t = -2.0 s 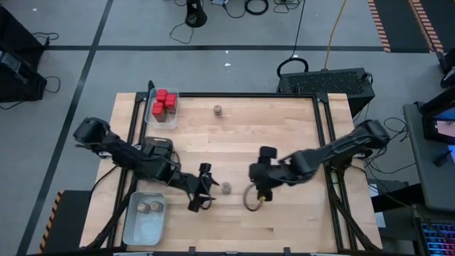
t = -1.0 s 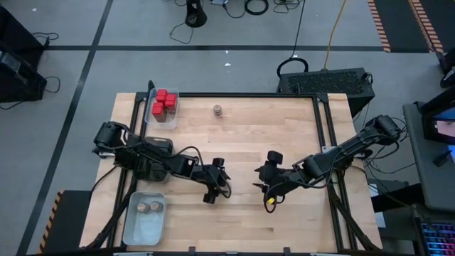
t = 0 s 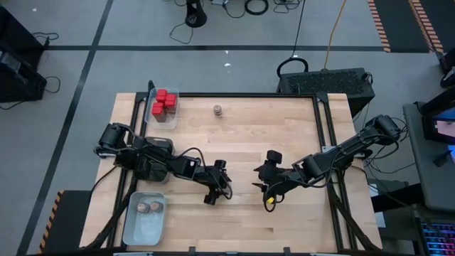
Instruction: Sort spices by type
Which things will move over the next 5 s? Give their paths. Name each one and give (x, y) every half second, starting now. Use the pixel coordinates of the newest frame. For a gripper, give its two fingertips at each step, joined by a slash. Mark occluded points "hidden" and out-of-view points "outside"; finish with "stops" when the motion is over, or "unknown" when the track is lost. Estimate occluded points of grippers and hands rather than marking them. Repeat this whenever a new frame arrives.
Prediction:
small spice jar with silver lid: (225, 188) (225, 187) (213, 193) (201, 199) (185, 206) (168, 214) (152, 220) (154, 220) stops
robot's left gripper: (231, 181)/(228, 193) (231, 181)/(227, 192) (230, 182)/(227, 191) (212, 193)/(207, 202) (174, 198)/(172, 208) (157, 211)/(156, 222) (156, 216)/(155, 227) (159, 216)/(158, 226) stops
robot's right gripper: (253, 183)/(254, 171) (253, 183)/(254, 171) (253, 183)/(254, 171) (253, 183)/(254, 171) (251, 183)/(253, 171) (249, 179)/(251, 167) (247, 174)/(250, 164) stops

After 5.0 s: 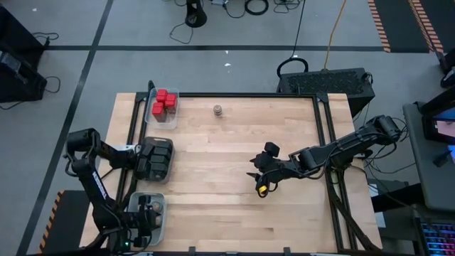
robot's left gripper: (161, 215)/(160, 226) (159, 213)/(158, 227) (159, 212)/(157, 227) (173, 192)/(174, 208) (189, 169)/(190, 184) (206, 121)/(211, 133) (214, 104)/(222, 112) stops
robot's right gripper: (247, 172)/(250, 162) (247, 172)/(250, 162) (247, 173)/(250, 162) (240, 168)/(244, 158) (229, 141)/(233, 132) (237, 140)/(241, 131) (247, 147)/(251, 138) stops

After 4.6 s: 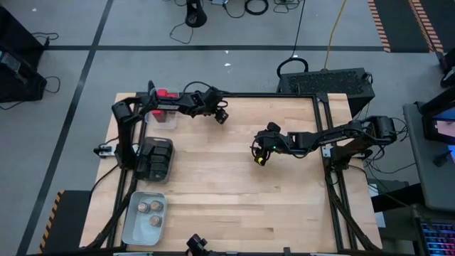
small spice jar with silver lid: hidden hidden hidden hidden (175, 186) (167, 196) (153, 211) (144, 220) stops
robot's left gripper: (214, 104)/(222, 112) (215, 104)/(223, 111) (216, 105)/(221, 110) (214, 116)/(218, 123) (194, 157)/(193, 166) (165, 208)/(161, 219) (145, 214)/(143, 225) (147, 214)/(146, 225) stops
robot's right gripper: (250, 146)/(254, 138) (250, 146)/(254, 138) (251, 146)/(255, 138) (251, 146)/(255, 138) (250, 146)/(254, 138) (244, 147)/(248, 139) (243, 150)/(247, 143) stops

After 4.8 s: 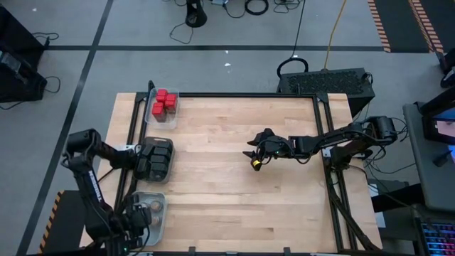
robot's left gripper: (146, 214)/(147, 224) (147, 215)/(148, 224) (147, 214)/(148, 225) (148, 212)/(149, 223) (148, 212)/(148, 223) (149, 212)/(150, 222) (150, 213)/(151, 223) (148, 210)/(150, 225) (147, 209)/(149, 224) (148, 210)/(148, 226) (164, 204)/(163, 221)

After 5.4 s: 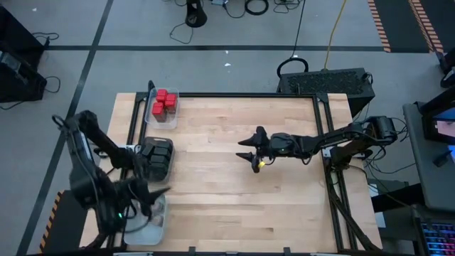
robot's left gripper: (169, 168)/(172, 187) (163, 144)/(167, 161) (164, 139)/(165, 156) (167, 133)/(168, 149) (171, 130)/(171, 146) (180, 138)/(179, 152) (183, 142)/(182, 155) (184, 146)/(183, 159) (185, 147)/(183, 160) (184, 145)/(184, 158) (184, 142)/(184, 155)
robot's right gripper: (236, 153)/(238, 144) (233, 152)/(234, 142) (240, 143)/(241, 133) (251, 141)/(252, 130) (261, 137)/(262, 128) (264, 142)/(265, 134) (265, 142)/(268, 135) (269, 145)/(271, 138) (273, 143)/(275, 135) (280, 145)/(282, 137) (280, 149)/(281, 141)

